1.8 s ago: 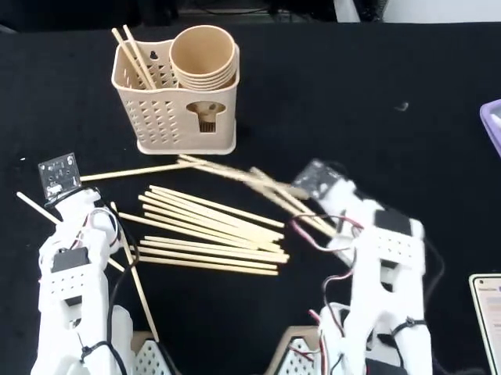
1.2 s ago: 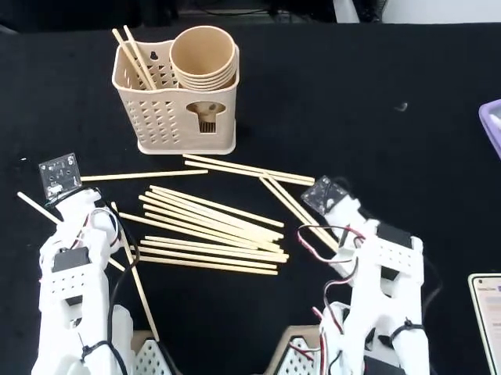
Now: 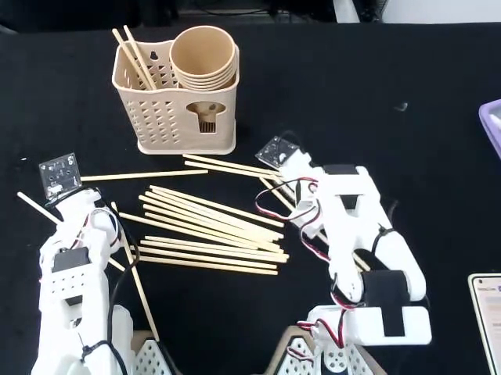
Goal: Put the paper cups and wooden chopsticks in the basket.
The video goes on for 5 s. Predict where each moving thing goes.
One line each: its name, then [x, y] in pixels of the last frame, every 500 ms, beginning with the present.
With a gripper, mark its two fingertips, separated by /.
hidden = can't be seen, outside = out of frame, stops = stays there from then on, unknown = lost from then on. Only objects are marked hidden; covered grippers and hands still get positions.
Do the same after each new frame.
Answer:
wooden chopstick: [317, 222] [312, 225] [312, 226] [311, 227] [311, 227] [268, 191] [208, 131] [142, 47] [137, 34] [141, 49] [145, 63]
wooden chopstick: [312, 227] [310, 228] [310, 228] [309, 229] [309, 229] [266, 192] [206, 133] [140, 48] [135, 35] [142, 49] [149, 63]
right gripper: [307, 230]/[326, 216] [305, 225]/[314, 218] [304, 225]/[312, 218] [303, 224]/[310, 218] [302, 224]/[308, 219] [258, 190]/[266, 183] [196, 125]/[207, 118] [122, 26]/[136, 17] [119, 11]/[132, 7] [140, 49]/[157, 42] [161, 87]/[182, 77]

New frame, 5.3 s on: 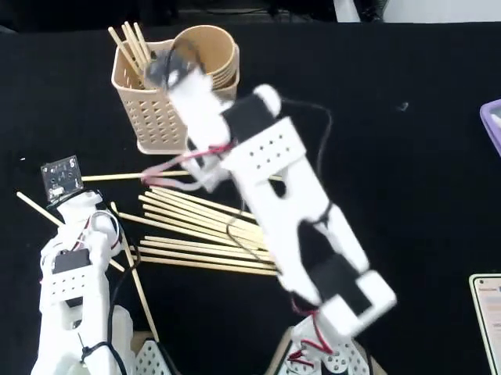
wooden chopstick: [249, 168] [249, 168] [249, 168] [246, 178] [245, 180] [245, 180] [244, 182] [243, 183] [242, 184] [234, 185] [212, 146]
wooden chopstick: [252, 174] [252, 174] [252, 174] [250, 184] [250, 186] [250, 186] [249, 187] [248, 189] [247, 191] [239, 191] [216, 150]
right gripper: [174, 109]/[197, 98] [276, 195]/[299, 180] [286, 184]/[307, 171] [288, 201]/[307, 186] [277, 221]/[299, 202] [271, 210]/[290, 192] [267, 204]/[282, 190] [264, 202]/[273, 192] [260, 200]/[265, 193] [258, 203]/[263, 196] [227, 161]/[235, 153]

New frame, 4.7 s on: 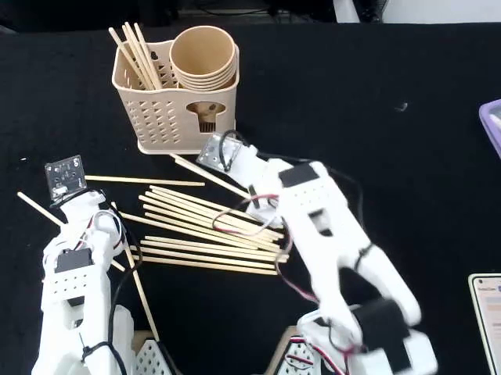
wooden chopstick: [231, 186] [199, 119] [168, 52] [135, 44] [128, 45] [142, 67] stops
wooden chopstick: [236, 191] [203, 123] [171, 55] [137, 48] [131, 50] [154, 73] stops
wooden chopstick: [206, 220] [206, 220] [206, 220] [206, 220] [206, 220] [206, 220] [206, 220] [206, 218] [206, 214] [207, 211] [206, 201]
wooden chopstick: [188, 231] [188, 231] [188, 231] [188, 231] [188, 231] [188, 231] [188, 231] [189, 228] [191, 219] [193, 210] [189, 198]
wooden chopstick: [211, 227] [211, 227] [211, 227] [211, 227] [211, 227] [211, 227] [211, 227] [211, 225] [211, 221] stops
wooden chopstick: [214, 233] [214, 233] [214, 233] [214, 233] [214, 233] [214, 233] [214, 233] [214, 231] [213, 225] [213, 220] [212, 221]
right gripper: [257, 205]/[262, 198] [208, 131]/[218, 124] [159, 58]/[173, 50] [112, 19]/[125, 13] [124, 52]/[135, 48] [130, 56]/[158, 48] [182, 155]/[205, 134] [211, 235]/[226, 210] [214, 230]/[224, 211] [216, 225]/[223, 213] [215, 214]/[220, 204]

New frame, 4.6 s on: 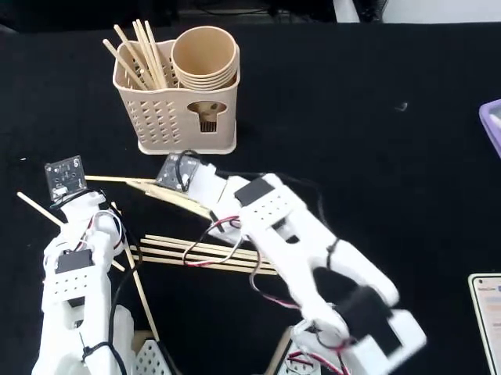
wooden chopstick: [207, 210] [206, 199] [205, 188] [194, 153] [168, 84] [155, 45] [161, 53] [168, 61] stops
wooden chopstick: [193, 208] [188, 195] [183, 183] [173, 147] [156, 75] [147, 39] [149, 53] [151, 67] stops
right gripper: [217, 223]/[222, 213] [214, 211]/[220, 202] [211, 199]/[218, 190] [192, 154]/[200, 147] [147, 58]/[160, 55] [128, 13]/[145, 12] [146, 47]/[166, 40] [164, 81]/[187, 69] [177, 180]/[197, 161] [210, 246]/[225, 226] [215, 260]/[224, 243]

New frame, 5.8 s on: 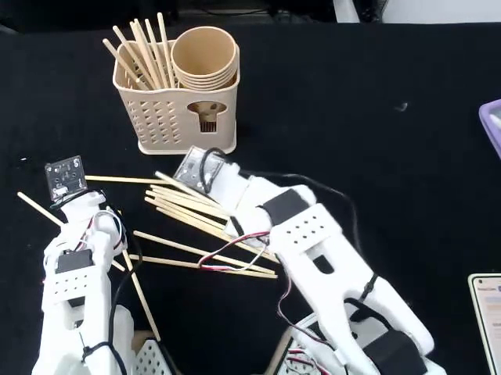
wooden chopstick: [215, 223] [215, 222] [211, 218] [196, 198] [170, 134] [145, 69] [135, 43] [148, 58] [156, 68] stops
wooden chopstick: [211, 227] [211, 226] [211, 224] [206, 205] [178, 140] [150, 75] [139, 48] [151, 60] [159, 68] stops
wooden chopstick: [222, 209] [218, 230] stops
left gripper: [89, 245]/[99, 244] [89, 245]/[99, 244] [89, 245]/[99, 244] [89, 245]/[99, 244] [89, 245]/[99, 244] [89, 245]/[99, 244] [89, 245]/[99, 244] [89, 245]/[99, 244] [89, 245]/[99, 244] [87, 241]/[110, 235] [85, 234]/[128, 221]
right gripper: [235, 223]/[241, 214] [221, 236]/[231, 219] [216, 230]/[223, 218] [208, 208]/[214, 200] [167, 130]/[177, 124] [127, 53]/[140, 47] [118, 29]/[132, 24] [128, 32]/[151, 27] [167, 82]/[195, 72] [213, 156]/[238, 142] [249, 222]/[271, 208]

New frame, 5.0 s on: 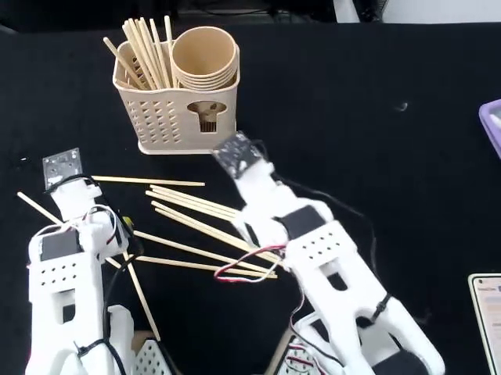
wooden chopstick: [139, 180] [142, 178] [146, 175] stops
wooden chopstick: [70, 232] [76, 225] [82, 218] [81, 212] [54, 211] [26, 200] [10, 137] [47, 39] [89, 30] [116, 31] [120, 39]
wooden chopstick: [133, 273] [122, 265] [111, 256] [98, 248] [74, 237] [46, 217] [16, 144] [58, 48] [97, 40] [122, 37] [124, 41]
left gripper: [85, 234]/[128, 221] [85, 231]/[117, 221] [85, 227]/[106, 221] [78, 222]/[90, 218] [46, 213]/[55, 209] [13, 196]/[20, 191] outside [21, 14]/[30, 8] [68, 5]/[81, 3] [102, 15]/[117, 14] [110, 37]/[127, 34]
right gripper: [249, 222]/[271, 208] [254, 226]/[275, 212] [259, 230]/[279, 217] [263, 233]/[282, 220] [263, 234]/[282, 221] [263, 234]/[282, 222] stops

